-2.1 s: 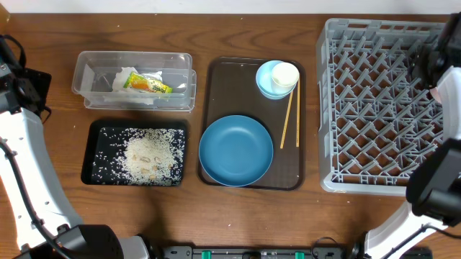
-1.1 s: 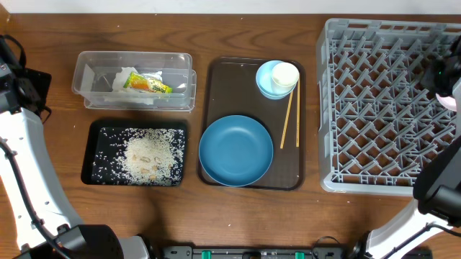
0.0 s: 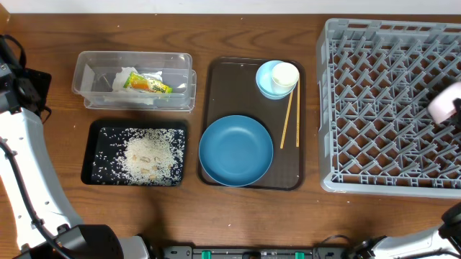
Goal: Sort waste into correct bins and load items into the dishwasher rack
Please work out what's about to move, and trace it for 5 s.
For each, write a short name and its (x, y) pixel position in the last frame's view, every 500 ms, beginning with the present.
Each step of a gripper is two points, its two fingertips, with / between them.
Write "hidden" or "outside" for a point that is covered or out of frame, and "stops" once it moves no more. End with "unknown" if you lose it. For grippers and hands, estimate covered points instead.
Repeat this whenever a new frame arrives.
pink bowl: (446, 103) (450, 122) (451, 133) (451, 135) (450, 142) stops
robot's right gripper: (460, 99)/(460, 99) outside outside outside outside (357, 45)/(376, 54) (265, 43)/(288, 40) (265, 70)/(283, 66) (269, 81)/(281, 79) (277, 69)/(277, 69) (274, 60)/(289, 58)

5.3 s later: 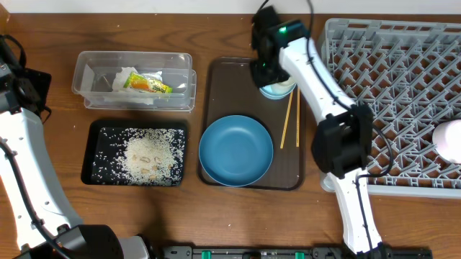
white cup: (285, 78) (285, 65) (357, 58) (445, 57) (451, 64) (455, 71) (455, 73) (450, 94) stops
robot's right gripper: (260, 84)/(272, 81) (273, 70)/(273, 70) (360, 27)/(360, 27) (456, 48)/(456, 48) outside outside outside outside outside outside outside

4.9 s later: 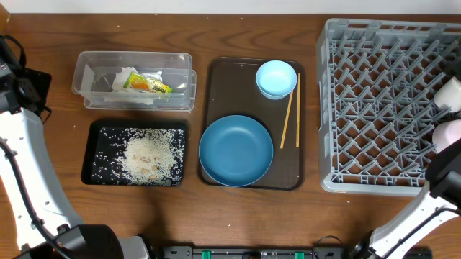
light blue bowl: (276, 80) (276, 80) (276, 80) (276, 80) (276, 80) (276, 80) (309, 65) (350, 47) (389, 64) (382, 64) (386, 78)
robot's right gripper: outside outside (435, 25)/(447, 34) (274, 39)/(300, 35) (241, 75)/(261, 68) (253, 88)/(264, 84) (258, 88)/(258, 88) (313, 42)/(313, 42) (379, 57)/(379, 57) (387, 53)/(387, 53) (394, 68)/(394, 69)

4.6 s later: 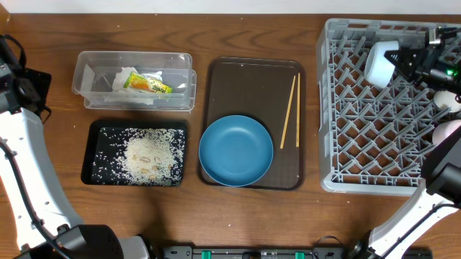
light blue bowl: (381, 64) (388, 81) (393, 94) (393, 101) stops
dark blue plate: (236, 150) (236, 150) (236, 150) (236, 150) (236, 150) (236, 150) (236, 150) (236, 150) (237, 150) (249, 107) (285, 56)
robot's right gripper: (386, 55)/(386, 55) (400, 71)/(400, 73) (429, 81)/(437, 91) (404, 79)/(404, 79) (411, 99)/(411, 99) (371, 69)/(388, 76) (247, 115)/(262, 108) (202, 173)/(215, 158) (210, 180)/(216, 173) (208, 150)/(208, 150) (286, 34)/(286, 34)

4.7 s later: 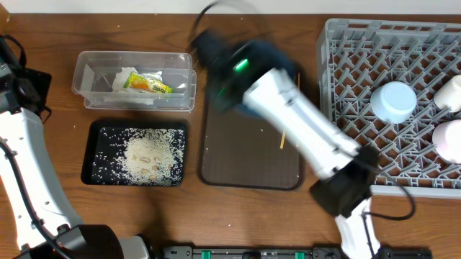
dark blue plate: (257, 79) (304, 41) (339, 23) (354, 35) (363, 47) (363, 56) (363, 60) stops
wooden chopstick: (288, 112) (288, 112) (288, 112) (288, 112) (288, 112) (288, 112) (288, 112) (288, 112) (287, 111) (296, 101) (332, 86)
robot's right gripper: (228, 95)/(228, 95) (307, 17)/(307, 17) (343, 27)/(343, 27) (348, 39)/(348, 40) (388, 50)/(401, 60) (385, 43)/(402, 52) (294, 73)/(316, 74) (275, 117)/(294, 117) (278, 119)/(284, 120) (298, 111)/(298, 111) (345, 92)/(345, 92)

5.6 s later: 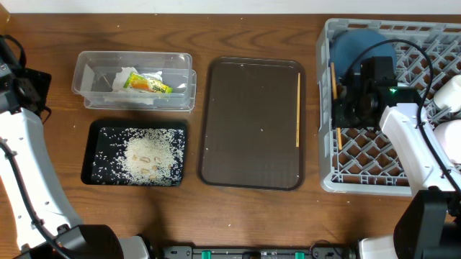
wooden chopstick: (298, 110) (298, 110) (298, 110) (298, 110) (298, 110) (299, 110) (294, 109) (301, 98) (348, 77) (336, 116) (337, 124)
robot's right gripper: (338, 118)/(338, 118) (342, 122)/(343, 122) (329, 123)/(346, 125) (298, 96)/(317, 98) (289, 98)/(306, 100) (285, 110)/(302, 111) (287, 112)/(293, 113) (297, 94)/(297, 94) (349, 87)/(349, 87) (331, 112)/(352, 114) (334, 118)/(358, 121)

